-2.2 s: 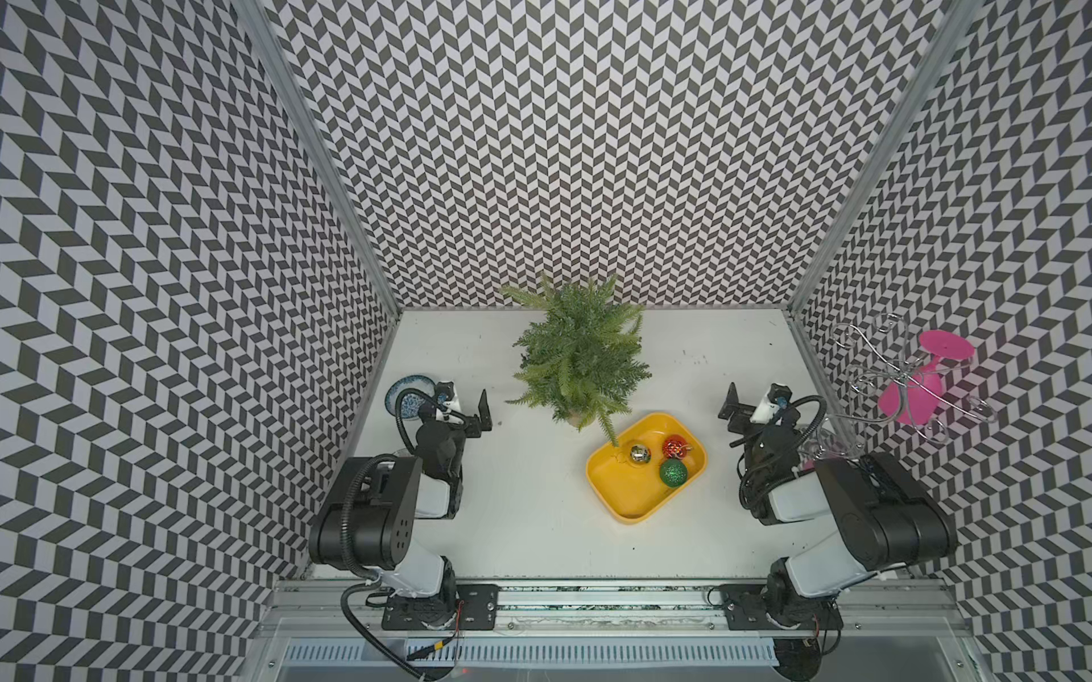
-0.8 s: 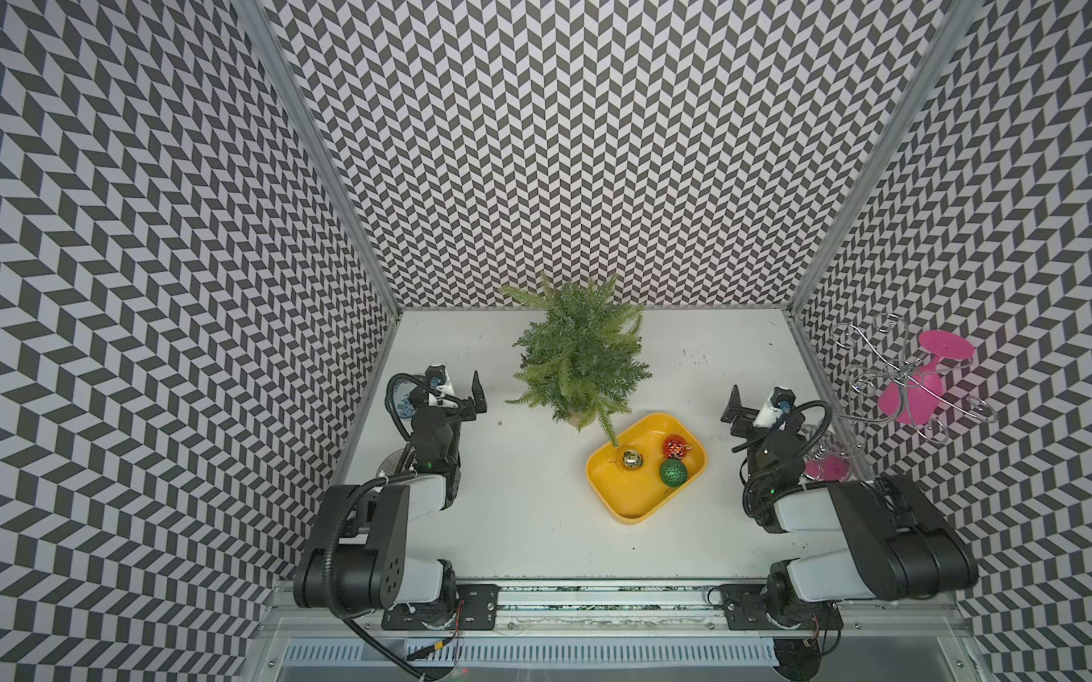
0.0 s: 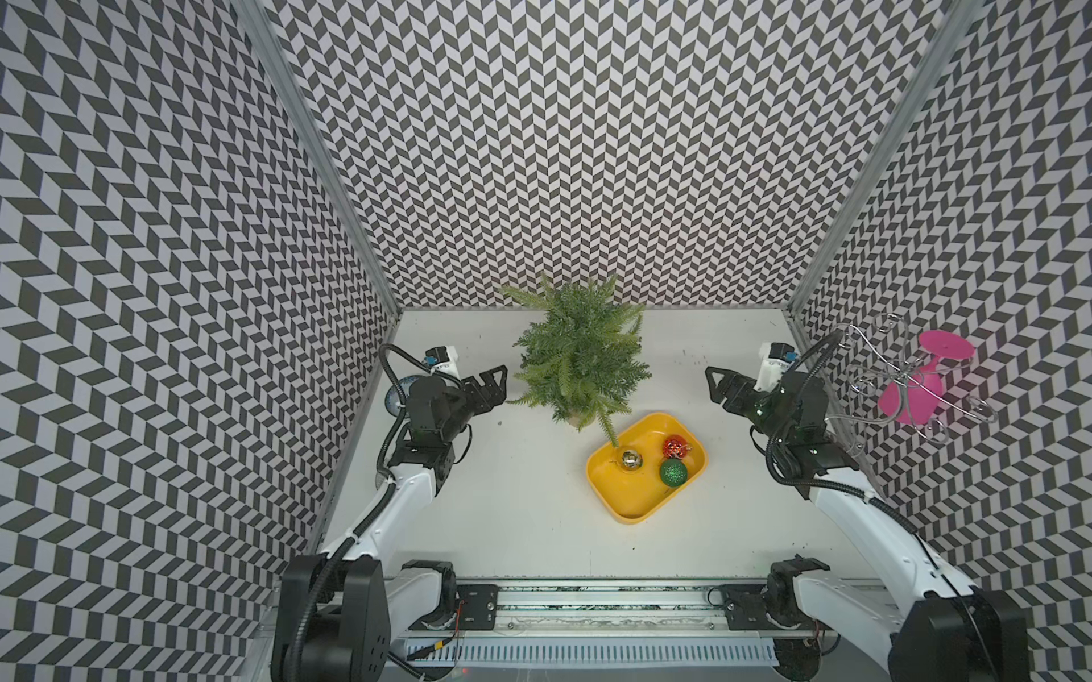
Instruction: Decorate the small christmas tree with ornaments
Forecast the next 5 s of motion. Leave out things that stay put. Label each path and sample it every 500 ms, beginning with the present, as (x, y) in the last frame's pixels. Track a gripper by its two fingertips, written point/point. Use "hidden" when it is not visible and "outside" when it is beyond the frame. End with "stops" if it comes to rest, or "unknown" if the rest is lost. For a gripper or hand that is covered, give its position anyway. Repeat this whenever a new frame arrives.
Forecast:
gold ball ornament: (631, 459) (631, 459) (631, 459) hidden hidden hidden hidden hidden (638, 363) (621, 326) (611, 317)
robot's left gripper: (475, 378)/(505, 368) (504, 435)/(530, 427) (512, 450)/(538, 442) (512, 451)/(538, 444) (512, 452)/(538, 444) (512, 452)/(538, 444) (512, 446)/(537, 440) (513, 412)/(538, 410) (518, 371)/(544, 374) (523, 352)/(549, 355) (528, 341)/(554, 346)
robot's right gripper: (707, 369)/(733, 379) (640, 437)/(663, 435) (626, 462)/(651, 459) (617, 469)/(644, 466) (613, 461)/(637, 457) (615, 461)/(637, 458) (623, 450)/(645, 446) (632, 415)/(654, 409) (618, 358)/(640, 351) (605, 321)/(624, 316) (595, 314)/(611, 310)

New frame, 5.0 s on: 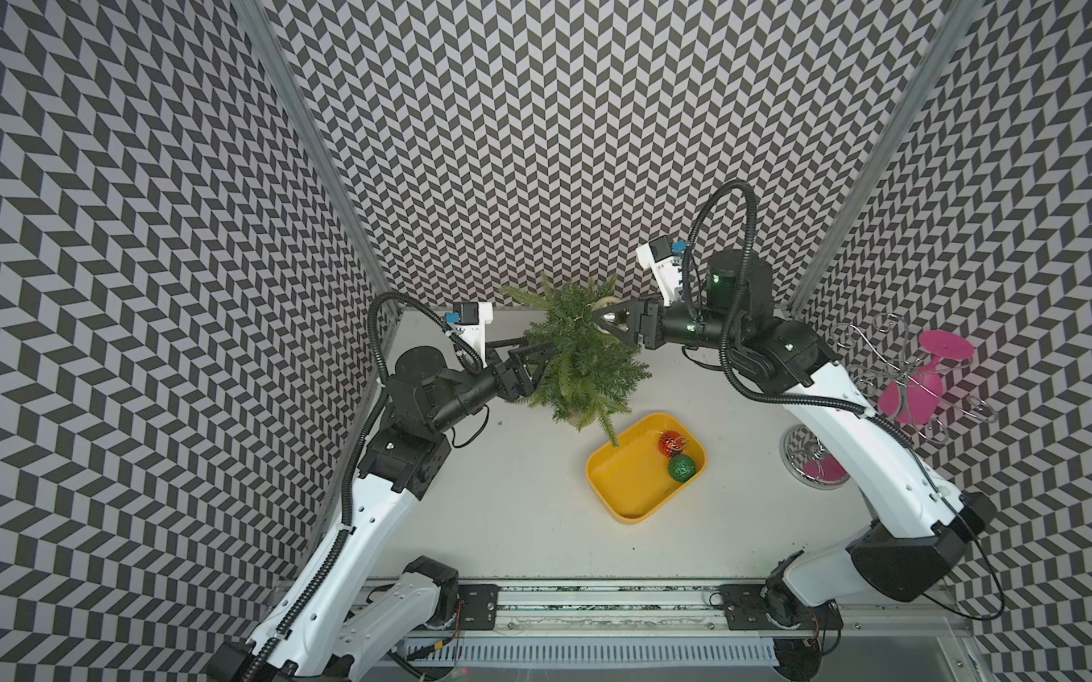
gold ball ornament: (611, 317) (617, 310) (616, 320) (623, 332) (622, 343) (614, 358) stops
robot's left gripper: (528, 341)/(554, 346) (530, 342)/(556, 346) (530, 342)/(556, 347) (537, 345)/(561, 348) (542, 343)/(567, 347) (546, 343)/(570, 348) (542, 347)/(567, 353) (543, 378)/(568, 387) (547, 405)/(573, 417) (549, 439)/(576, 452) (559, 448)/(586, 463)
robot's right gripper: (595, 314)/(611, 310) (603, 306)/(619, 305) (601, 314)/(616, 315) (609, 330)/(622, 331) (608, 339)/(620, 340) (610, 343)/(623, 345) (630, 340)/(644, 341) (660, 361)/(677, 363) (667, 382)/(685, 386) (674, 419)/(697, 424) (666, 448)/(691, 452)

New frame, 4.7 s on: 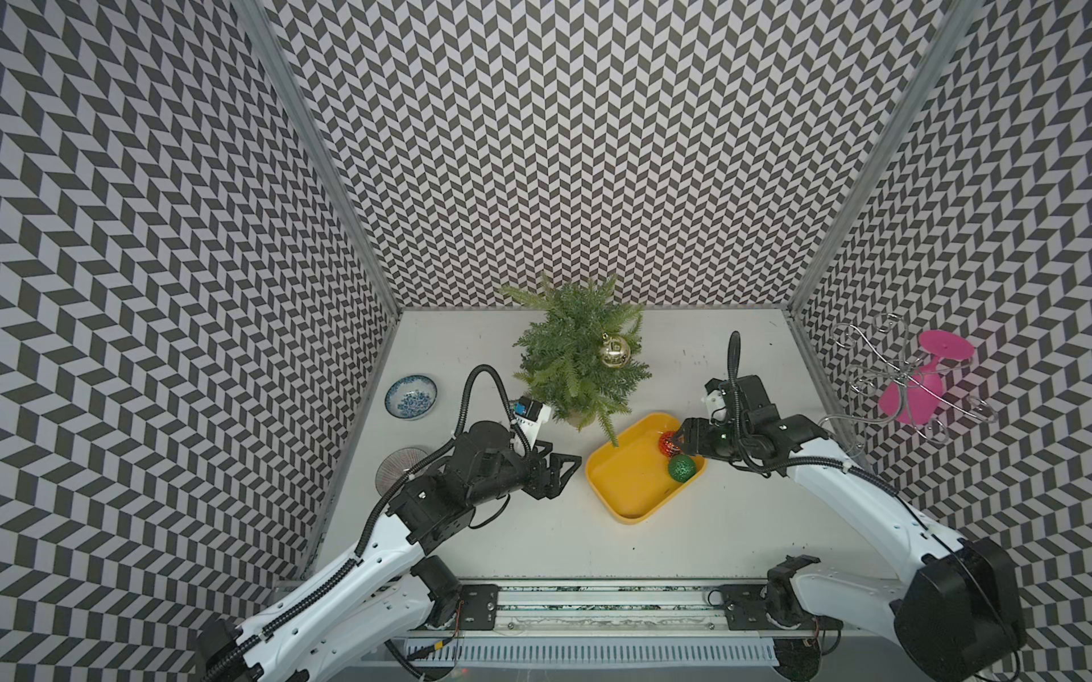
red ball ornament: (671, 443) hidden hidden (669, 443) (670, 445) hidden hidden hidden hidden (662, 385) (652, 341)
green ball ornament: (681, 467) (678, 470) (676, 472) (676, 471) (675, 472) (669, 476) (667, 477) (671, 476) (659, 479) stops
robot's left gripper: (554, 447)/(581, 461) (559, 448)/(587, 462) (560, 447)/(588, 462) (562, 446)/(590, 461) (561, 445)/(589, 460) (561, 445)/(589, 460) (561, 445)/(589, 460) (561, 445)/(589, 459) (557, 433)/(586, 447) (553, 405)/(581, 418) (530, 378)/(553, 383)
robot's right gripper: (672, 440)/(696, 444) (658, 449)/(684, 452) (643, 447)/(669, 447) (650, 429)/(674, 428) (649, 435)/(677, 432) (651, 447)/(679, 441) (651, 453)/(678, 446) (652, 449)/(676, 444) (649, 415)/(674, 411) (647, 380)/(671, 376) (633, 338)/(653, 332)

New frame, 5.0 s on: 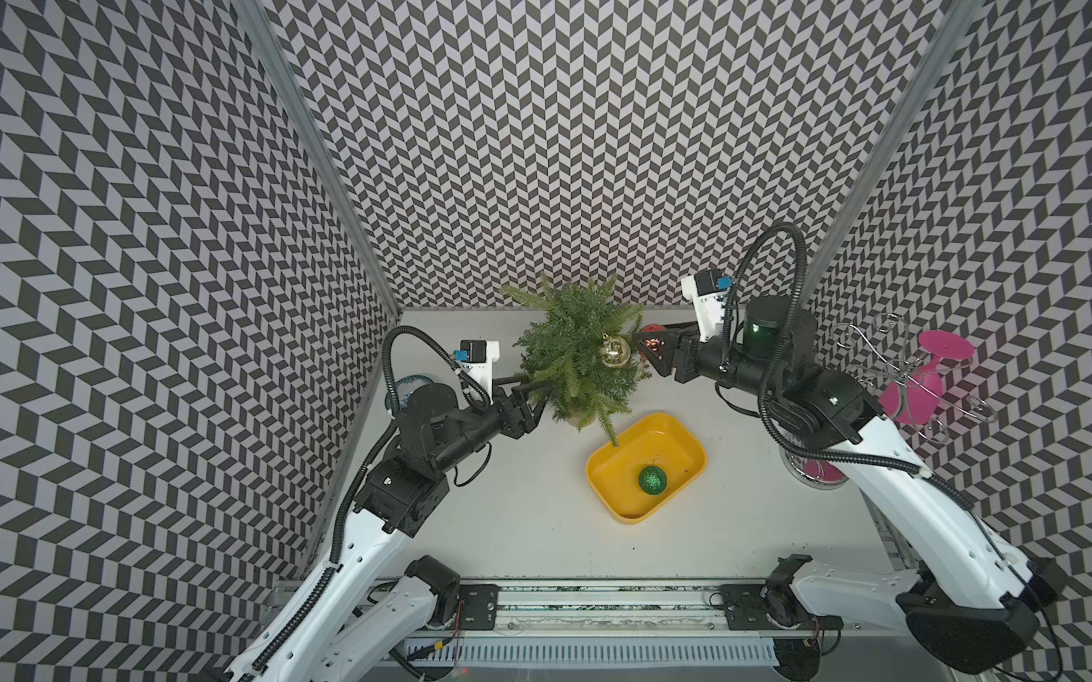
red ball ornament: (652, 341) (614, 305) (600, 298) (585, 292) (576, 287) (589, 290) (594, 300) (601, 309) (599, 319) stops
robot's left gripper: (530, 378)/(553, 383) (531, 356)/(552, 359) (529, 338)/(550, 341) (534, 330)/(554, 332) (533, 331)/(553, 333) (535, 332)/(554, 334) (540, 332)/(558, 334) (548, 331)/(563, 332) (560, 314)/(573, 316) (565, 317)/(574, 317) (572, 318)/(574, 318)
robot's right gripper: (633, 338)/(653, 332) (594, 303)/(613, 295) (569, 271)/(587, 264) (562, 267)/(581, 262) (556, 287)/(576, 282) (571, 286)/(591, 281) (575, 297)/(596, 292) (581, 306)/(602, 300) (579, 317)/(598, 312) stops

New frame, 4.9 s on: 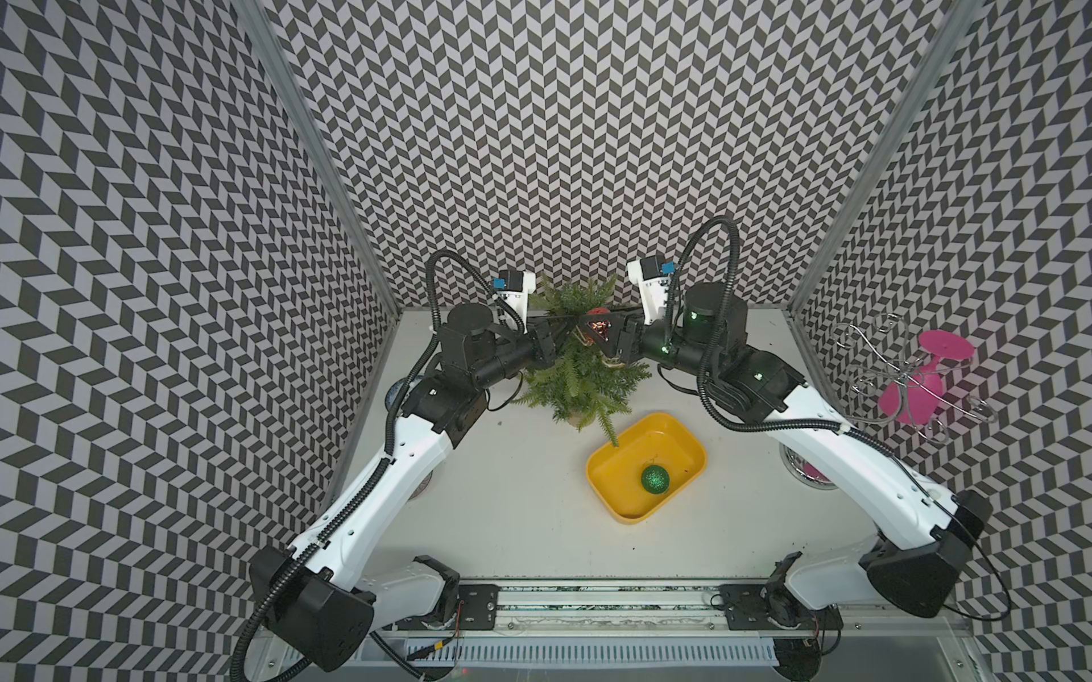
red ball ornament: (599, 322) (594, 332) (565, 355) stops
robot's left gripper: (571, 318)/(574, 319) (572, 317)/(573, 317) (571, 314)/(571, 314) (564, 313)/(575, 314) (545, 308)/(565, 311) (533, 327)/(554, 331) (531, 379)/(552, 384) (551, 439)/(573, 443) (558, 470)/(581, 475) stops
robot's right gripper: (580, 320)/(599, 316) (576, 329)/(595, 325) (571, 335)/(591, 329) (580, 335)/(599, 328) (594, 338)/(614, 330) (620, 352)/(643, 345) (649, 396)/(675, 394) (653, 439)/(679, 437) (649, 475)/(676, 474) (638, 480)/(670, 477) (635, 478)/(666, 475)

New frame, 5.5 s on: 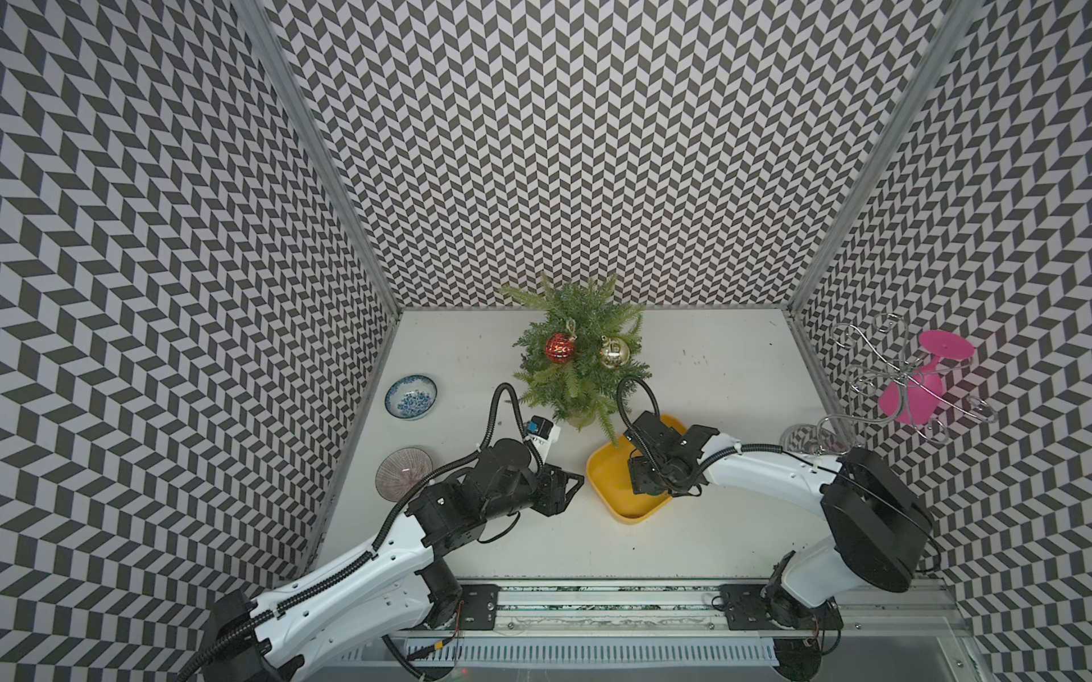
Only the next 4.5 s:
green ball ornament: hidden hidden hidden hidden (641, 428) (625, 411) (608, 405) (595, 403) (589, 402) (584, 402)
robot's left gripper: (561, 471)/(583, 480) (561, 471)/(582, 479) (559, 469)/(580, 477) (554, 448)/(575, 455) (551, 424)/(565, 429) (551, 414)/(562, 419) (556, 403)/(569, 410) (565, 409)/(582, 421) (571, 409)/(577, 414) (563, 408)/(564, 409)
robot's right gripper: (634, 480)/(664, 476) (634, 482)/(663, 478) (638, 482)/(664, 478) (627, 445)/(651, 440) (623, 428)/(644, 422) (607, 409)/(627, 402) (584, 404)/(603, 396) (575, 402)/(593, 395) (569, 403)/(587, 396) (564, 405)/(583, 398)

